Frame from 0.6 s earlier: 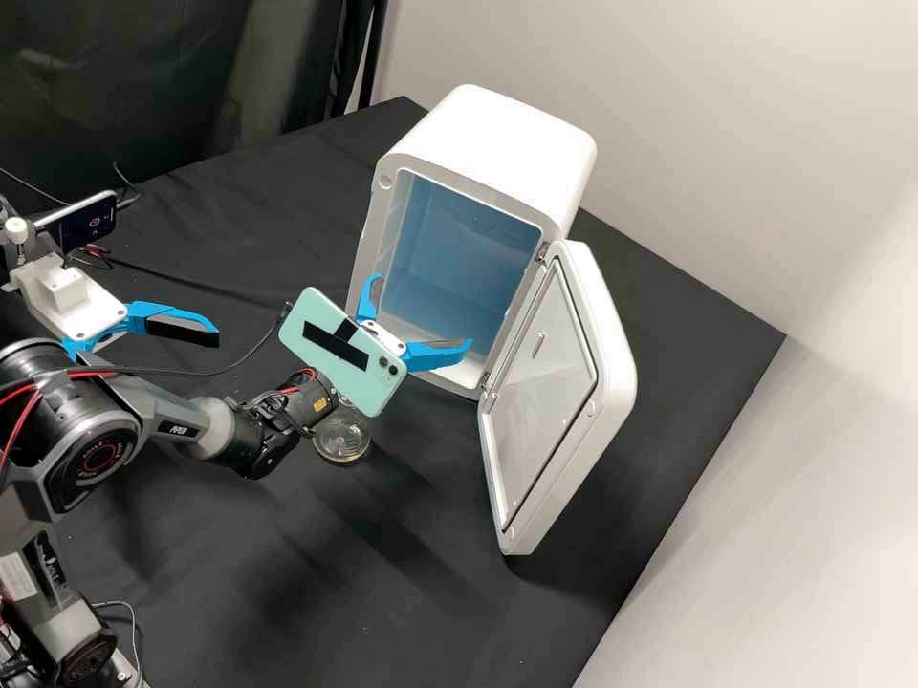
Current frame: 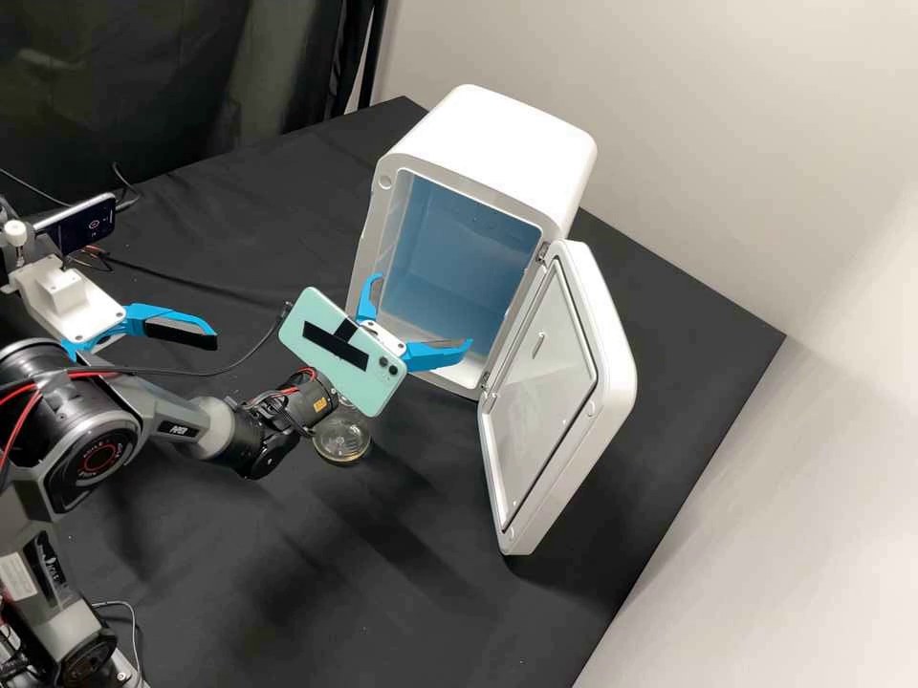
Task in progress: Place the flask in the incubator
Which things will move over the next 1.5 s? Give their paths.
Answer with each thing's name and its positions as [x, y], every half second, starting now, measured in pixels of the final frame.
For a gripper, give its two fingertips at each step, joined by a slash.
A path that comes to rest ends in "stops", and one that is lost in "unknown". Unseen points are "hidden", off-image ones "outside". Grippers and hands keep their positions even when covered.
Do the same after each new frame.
left gripper: [217, 343]/[109, 406] [229, 345]/[132, 411] [238, 337]/[148, 407] [237, 321]/[156, 393]

